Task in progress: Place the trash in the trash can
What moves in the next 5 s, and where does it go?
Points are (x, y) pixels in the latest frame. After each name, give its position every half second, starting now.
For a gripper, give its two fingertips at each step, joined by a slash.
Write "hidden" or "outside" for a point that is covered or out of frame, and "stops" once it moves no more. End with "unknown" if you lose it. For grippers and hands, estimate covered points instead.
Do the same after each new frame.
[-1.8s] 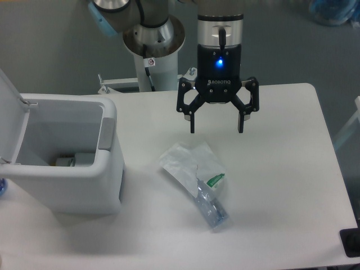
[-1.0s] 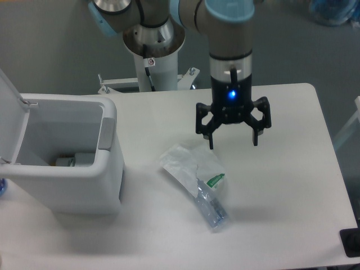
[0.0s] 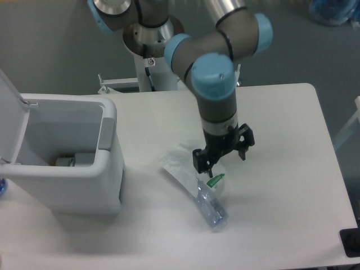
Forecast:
white plastic bag with green label: (192, 167) (192, 167) (192, 167) (192, 167) (192, 167) (192, 168) (209, 157) (215, 144) (188, 124) (134, 111) (69, 105)
gripper: (240, 159)/(211, 175) (230, 170)/(202, 185) (226, 174)/(198, 190) (225, 173)/(198, 189) (217, 179)/(204, 186) (211, 181)/(209, 182) (220, 178)/(220, 179) (242, 161)/(241, 161) (218, 133)/(217, 133) (125, 91)/(124, 90) (51, 82)/(49, 81)

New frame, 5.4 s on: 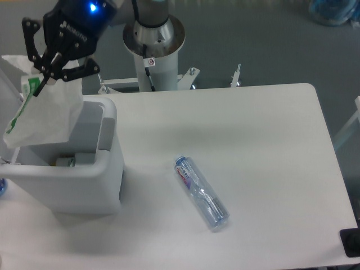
white plastic bag with green label: (46, 106) (54, 121) (64, 132) (67, 140) (66, 149) (69, 152) (73, 151) stops
gripper: (31, 93)/(29, 92) (43, 112)/(41, 111) (52, 126)/(51, 125) (57, 148)/(56, 147) (52, 150)/(47, 149) (75, 142)/(30, 127) (152, 135)/(108, 132) (236, 159)/(204, 168) (246, 183)/(217, 197) (249, 203)/(220, 216) (240, 208)/(210, 219)

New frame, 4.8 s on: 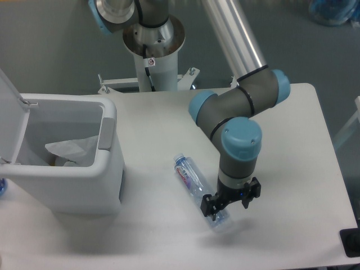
clear plastic bottle: (201, 193) (201, 193) (201, 193) (201, 193) (201, 193) (201, 192) (201, 192) (201, 191) (200, 191) (201, 189) (206, 182)
gripper: (245, 206)/(215, 217) (242, 207)/(212, 218) (240, 213)/(211, 225) (236, 214)/(208, 227) (235, 215)/(208, 227) (234, 216)/(209, 227) (232, 216)/(210, 226) (230, 216)/(210, 226) (229, 217)/(211, 225) (229, 217)/(212, 225) (246, 210)/(226, 219)

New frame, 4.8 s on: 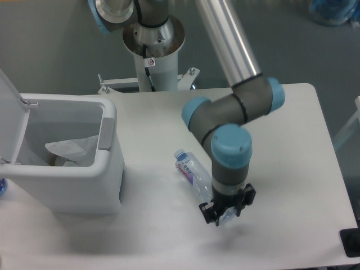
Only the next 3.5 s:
clear plastic bottle: (204, 187) (211, 172) (214, 156) (156, 147) (76, 148) (48, 156) (78, 147) (71, 161)
gripper: (235, 215)/(217, 223) (268, 208)/(245, 218) (259, 174)/(226, 182) (188, 171)/(148, 175) (91, 178)/(51, 176) (56, 183)/(20, 179) (62, 180)/(19, 174) (70, 168)/(16, 161)

